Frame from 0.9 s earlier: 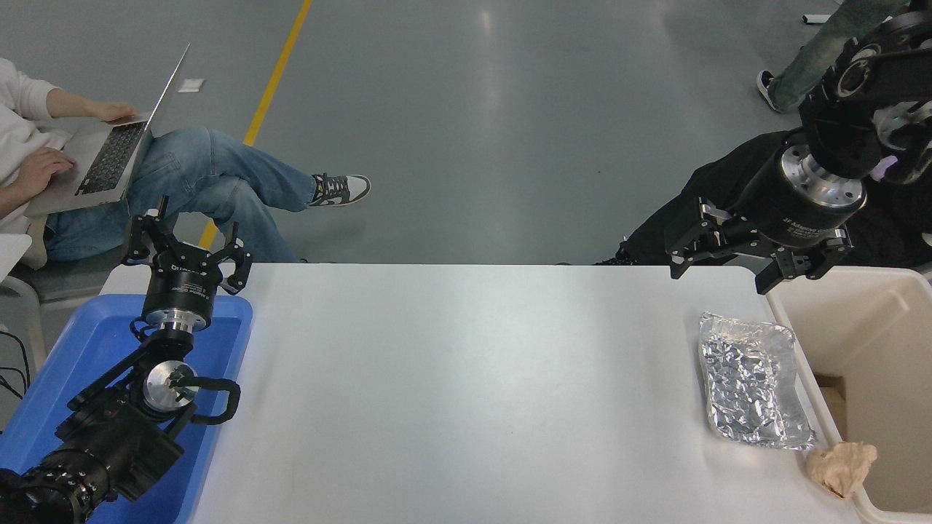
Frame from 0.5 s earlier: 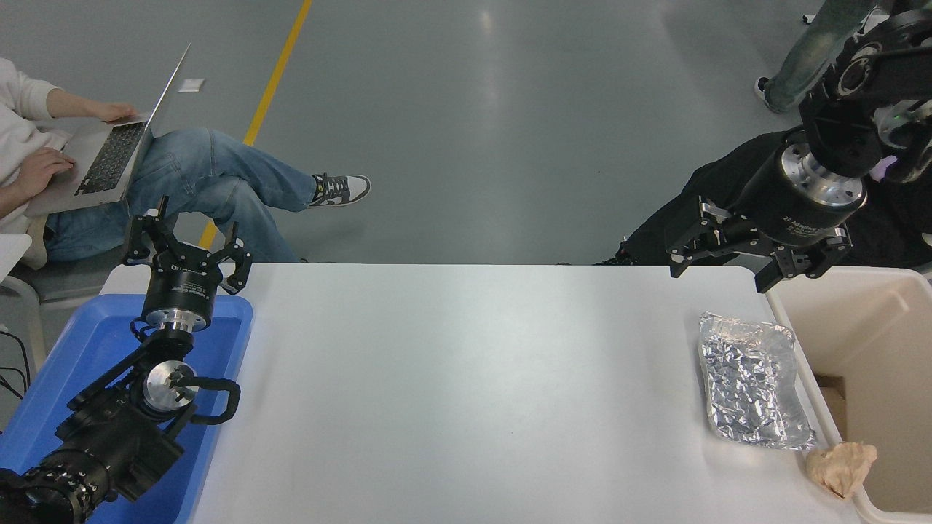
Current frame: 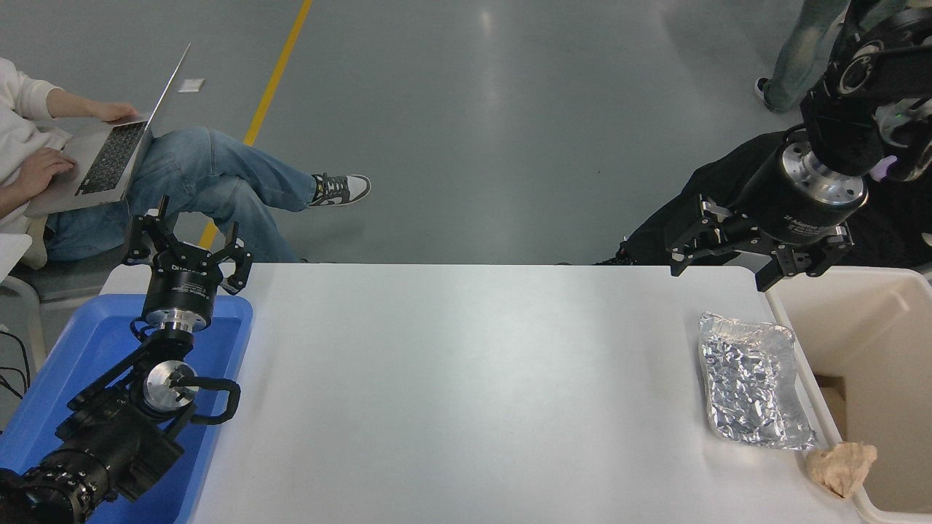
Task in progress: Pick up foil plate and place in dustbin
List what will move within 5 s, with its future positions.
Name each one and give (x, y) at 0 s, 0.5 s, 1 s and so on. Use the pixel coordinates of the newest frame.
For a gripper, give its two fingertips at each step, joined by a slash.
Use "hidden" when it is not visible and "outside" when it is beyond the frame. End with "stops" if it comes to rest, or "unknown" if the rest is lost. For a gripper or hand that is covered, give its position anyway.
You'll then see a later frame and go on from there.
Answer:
aluminium foil tray: (753, 381) (753, 381) (753, 381) (753, 381) (753, 381) (753, 381) (753, 380) (757, 371) (746, 365) (742, 344) (712, 301)
robot's right gripper: (684, 271)/(763, 285) (687, 271)/(767, 285) (699, 281)/(779, 296) (769, 310)/(851, 315) (785, 343)/(853, 355) (786, 370)/(850, 386) (785, 385)/(813, 393) (794, 393)/(794, 393) (781, 387)/(781, 387) (794, 360)/(794, 360) (761, 312)/(761, 312)

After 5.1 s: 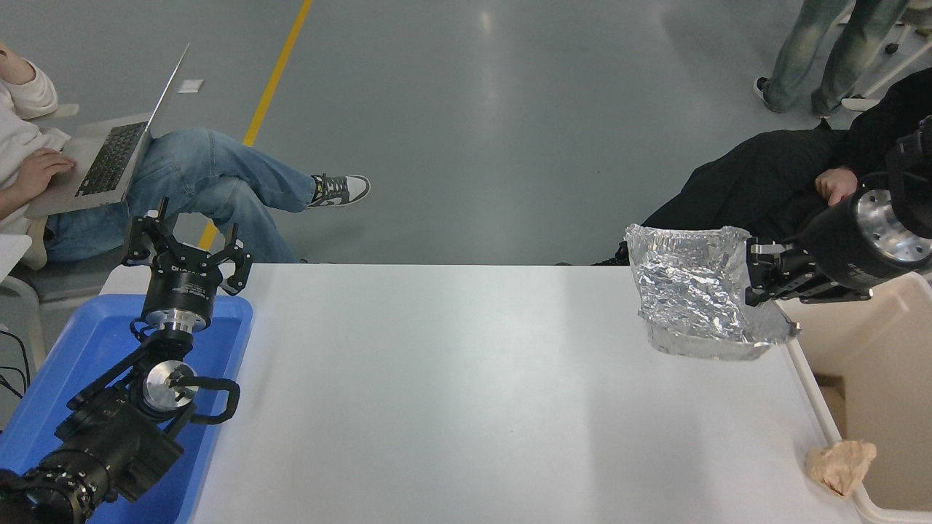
aluminium foil tray: (705, 291) (706, 251) (852, 209) (931, 262) (931, 310) (931, 345) (931, 362) hidden hidden hidden hidden
robot's right gripper: (756, 300)/(756, 300) (761, 256)/(761, 256) (900, 228)/(900, 228) outside outside outside outside outside outside (805, 280)/(876, 310) (703, 263)/(780, 272)

